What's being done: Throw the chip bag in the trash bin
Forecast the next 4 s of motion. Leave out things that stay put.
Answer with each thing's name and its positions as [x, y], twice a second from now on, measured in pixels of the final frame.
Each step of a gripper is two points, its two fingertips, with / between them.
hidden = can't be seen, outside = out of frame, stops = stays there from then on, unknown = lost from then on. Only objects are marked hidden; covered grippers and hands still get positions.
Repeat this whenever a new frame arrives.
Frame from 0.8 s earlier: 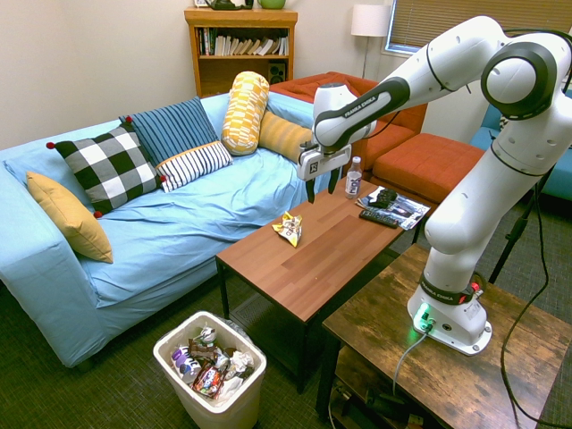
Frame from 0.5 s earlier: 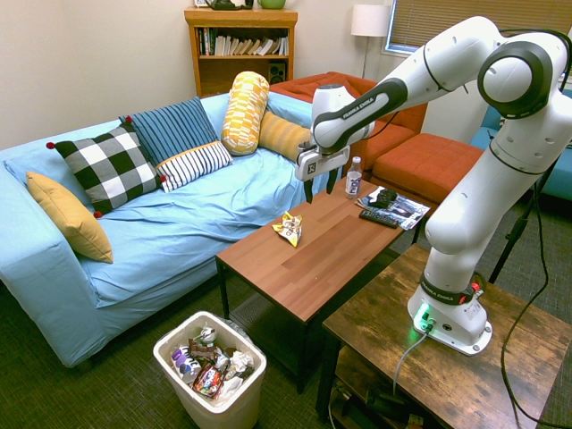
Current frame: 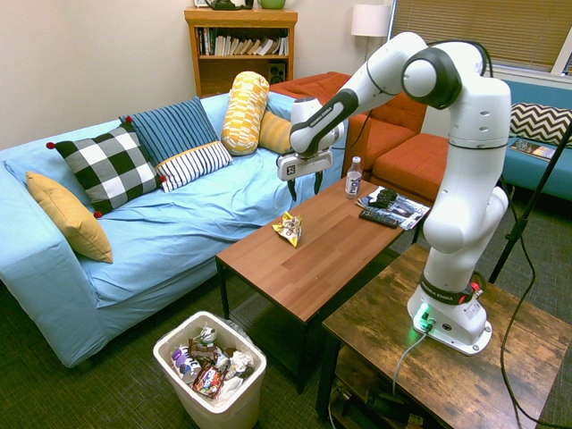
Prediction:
yellow chip bag: [289, 229] [289, 229] [289, 229] [289, 229] [289, 229] [288, 226] [272, 243] [243, 278] [214, 312]
robot gripper: [295, 201]/[316, 195] [284, 216]/[305, 212] [284, 226]/[305, 223] [288, 230]/[305, 227] [294, 232]/[305, 229] [296, 229]/[301, 228] [279, 247]/[281, 245] [247, 283]/[249, 281] [215, 320]/[217, 318]

